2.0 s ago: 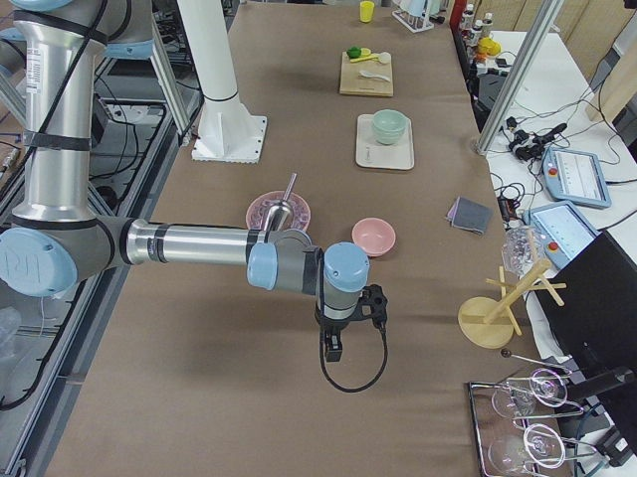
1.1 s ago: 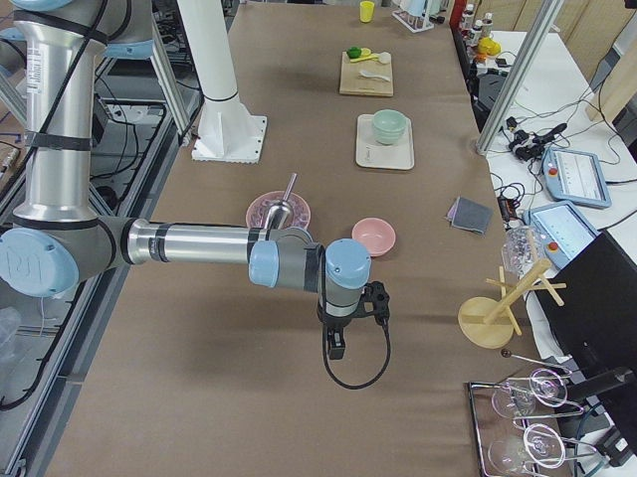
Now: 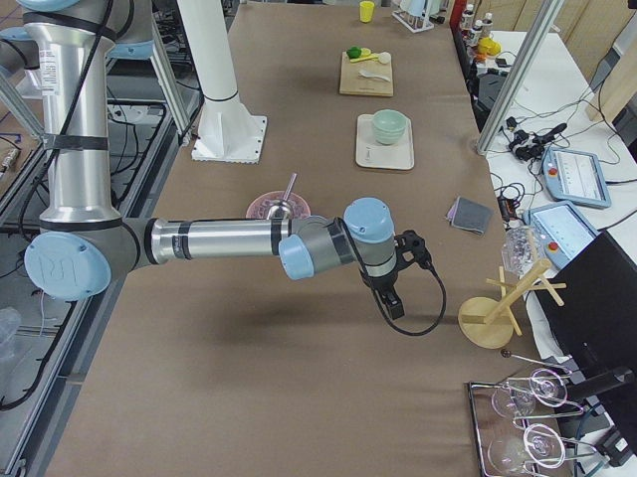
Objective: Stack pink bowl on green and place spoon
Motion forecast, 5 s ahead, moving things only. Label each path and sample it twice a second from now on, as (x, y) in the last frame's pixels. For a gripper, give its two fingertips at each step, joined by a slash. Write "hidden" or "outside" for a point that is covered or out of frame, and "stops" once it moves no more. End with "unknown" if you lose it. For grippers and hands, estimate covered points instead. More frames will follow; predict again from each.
small pink bowl: hidden hidden hidden (374, 238) (374, 238) (375, 234) (377, 225) (383, 188) (391, 143) (395, 111) (392, 115)
robot's right gripper: (376, 286)/(392, 316) (371, 267)/(384, 295) (369, 249)/(377, 274) (373, 242)/(377, 266) (371, 249)/(373, 265) (371, 256)/(372, 257) (377, 239)/(377, 240) (392, 183)/(391, 184) (390, 138)/(390, 139) (389, 119)/(388, 120) (385, 123)/(385, 124)

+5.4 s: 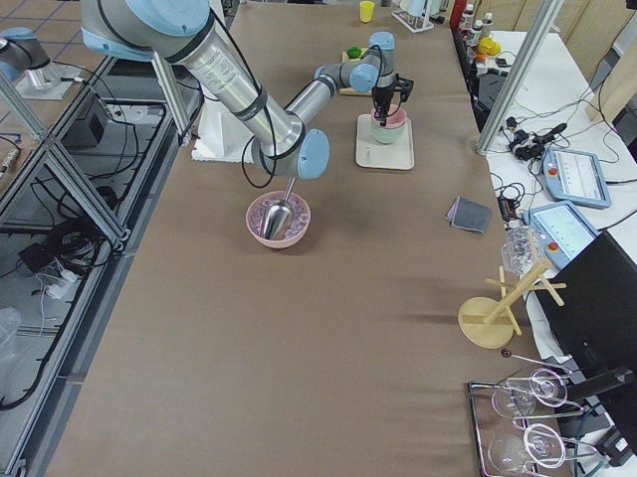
robot's left gripper: outside outside outside outside outside outside/(371, 1) (380, 17)/(378, 23) (385, 46)/(383, 55) (383, 66)/(381, 75) (381, 74)/(378, 82) (379, 79)/(378, 82)
robot's right gripper: (383, 126)/(383, 126) (383, 127)/(383, 128) (384, 128)/(384, 129) (384, 129)/(383, 129) (385, 127)/(383, 132) (393, 122)/(389, 138) (404, 144)/(405, 162) (411, 174)/(417, 195) (401, 218)/(407, 242) (377, 261)/(385, 289) (372, 271)/(380, 300)

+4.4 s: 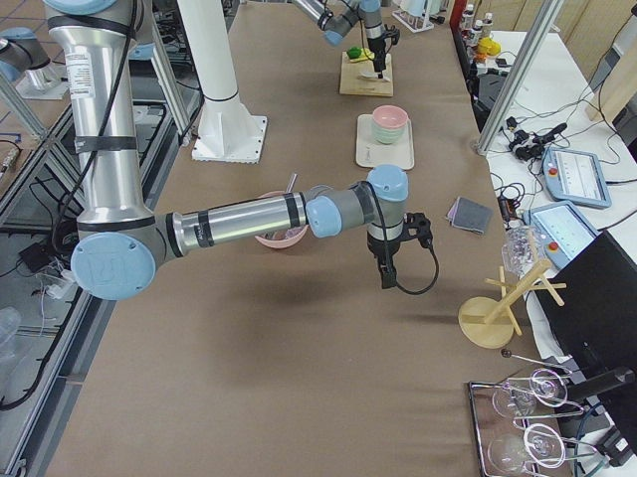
white spoon: (373, 76) (373, 76) (373, 76) (373, 76) (373, 76) (376, 86) (379, 99) (383, 113) (388, 116) (394, 114) (399, 113)
robot's left gripper: (381, 72)/(378, 81) (380, 77)/(378, 82) (379, 79)/(378, 82) (379, 79)/(377, 82) (379, 80)/(378, 82) (383, 80)/(383, 81) (393, 87)/(394, 88) (391, 113)/(392, 115) (397, 114)/(398, 115) (404, 109)/(405, 111) (404, 112)/(405, 114)
robot's right gripper: (382, 252)/(389, 279) (373, 270)/(380, 299) (372, 272)/(380, 301) (372, 273)/(380, 302) (372, 273)/(380, 302) (362, 285)/(368, 314) (343, 301)/(346, 332) stops

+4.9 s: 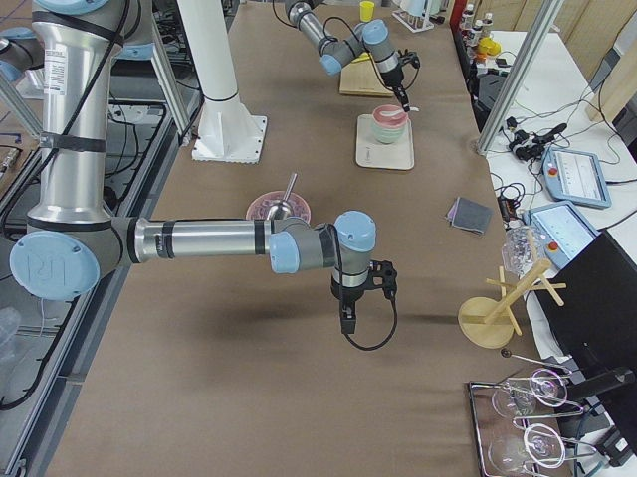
robot's left gripper: (404, 112)/(405, 113) (401, 114)/(402, 117) (399, 107)/(403, 116) (402, 78)/(401, 90) (399, 33)/(394, 42) (379, 15)/(376, 23) (365, 6)/(364, 15) (356, 1)/(354, 9) outside/(347, 7) stops
robot's right gripper: (343, 300)/(346, 330) (343, 300)/(346, 331) (343, 300)/(346, 331) (342, 303)/(344, 334) (337, 308)/(336, 340) stops

